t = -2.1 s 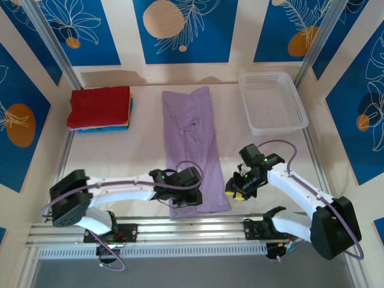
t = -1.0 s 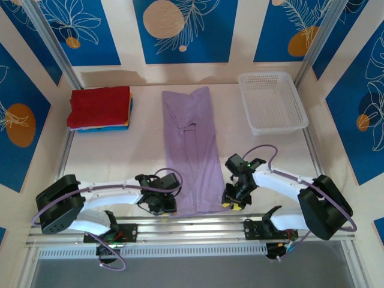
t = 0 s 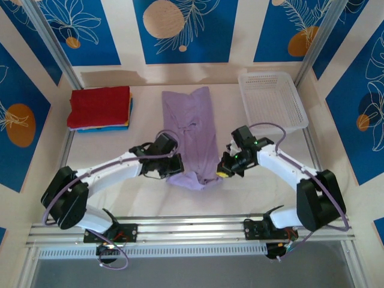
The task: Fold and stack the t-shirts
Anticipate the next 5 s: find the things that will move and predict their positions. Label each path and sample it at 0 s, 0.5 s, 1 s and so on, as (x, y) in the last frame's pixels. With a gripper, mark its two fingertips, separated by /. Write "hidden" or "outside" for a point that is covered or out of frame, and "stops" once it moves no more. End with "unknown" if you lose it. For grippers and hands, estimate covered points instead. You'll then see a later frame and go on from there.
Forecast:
purple t-shirt: (191, 141) (191, 137) (190, 133) (190, 129) (190, 129) (190, 129) (191, 141) (193, 152) (194, 155) (194, 159) (194, 161)
robot's left gripper: (182, 170)/(182, 170) (172, 146)/(173, 146) (168, 138)/(168, 138) (168, 131)/(169, 131) (160, 127)/(167, 122) (169, 146)/(177, 142) (168, 167)/(176, 164) (164, 189)/(173, 187) (158, 197)/(166, 194) (163, 197)/(168, 195) (166, 196)/(166, 196)
robot's right gripper: (218, 173)/(218, 173) (214, 141)/(214, 141) (213, 133)/(214, 133) (212, 126)/(215, 128) (210, 120)/(220, 127) (202, 142)/(212, 149) (203, 157)/(212, 163) (208, 186)/(218, 191) (221, 197)/(230, 202) (222, 197)/(226, 200) (221, 197)/(221, 197)

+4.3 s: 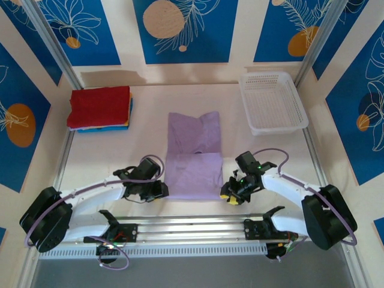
purple t-shirt: (194, 158) (194, 160) (194, 162) (194, 164) (195, 154) (195, 144) (195, 134) (195, 127) (195, 127) (193, 142) (191, 151)
robot's left gripper: (160, 197)/(167, 195) (165, 196)/(167, 195) (164, 197)/(164, 197) (167, 187)/(167, 187) (165, 153)/(165, 153) (169, 128)/(169, 128) (163, 114)/(167, 111) (157, 111)/(164, 104) (184, 133)/(192, 127) (178, 150)/(187, 147) (163, 142)/(175, 141)
robot's right gripper: (222, 197)/(228, 201) (222, 197)/(222, 197) (221, 198)/(221, 198) (224, 197)/(225, 197) (223, 163)/(223, 163) (222, 136)/(222, 136) (213, 100)/(218, 104) (209, 108)/(217, 112) (207, 126)/(215, 131) (209, 158)/(217, 163) (219, 143)/(227, 149)

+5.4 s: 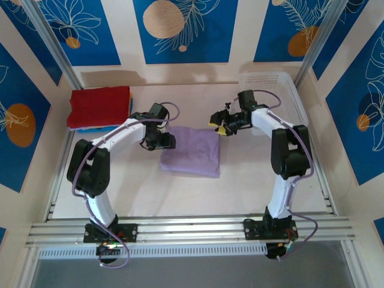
purple t-shirt: (191, 151) (191, 151) (191, 151) (192, 151) (190, 149) (174, 140) (163, 131) (156, 113) (143, 95) (128, 94) (122, 91)
robot's left gripper: (160, 148)/(171, 147) (157, 149)/(169, 148) (157, 152)/(168, 151) (163, 153)/(172, 153) (170, 152)/(171, 152) (156, 125)/(157, 125) (147, 111)/(148, 111) (142, 85)/(142, 86) (126, 73)/(127, 73) (114, 74)/(114, 74) (105, 73)/(106, 74)
robot's right gripper: (209, 124)/(216, 130) (209, 125)/(216, 130) (217, 110)/(224, 116) (225, 118)/(233, 124) (237, 115)/(244, 123) (238, 121)/(249, 130) (236, 123)/(249, 134) (236, 125)/(248, 136) (236, 125)/(249, 136) (232, 126)/(246, 137) (232, 124)/(245, 134)

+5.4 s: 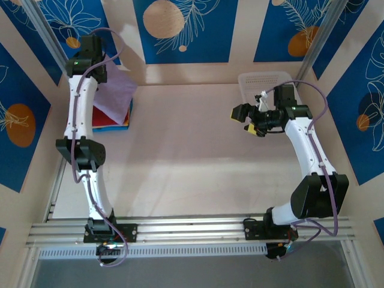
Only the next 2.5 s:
purple t-shirt: (112, 90) (101, 102) (97, 104) stops
robot's left gripper: (89, 75)/(90, 75) (77, 96)/(77, 95) (65, 111)/(83, 102) (74, 109)/(94, 99) (95, 146)/(117, 141) (105, 147)/(126, 145)
robot's right gripper: (230, 118)/(244, 128) (228, 114)/(242, 123) (228, 116)/(243, 126) (239, 130)/(258, 135) (247, 137)/(267, 140) (245, 134)/(265, 134)

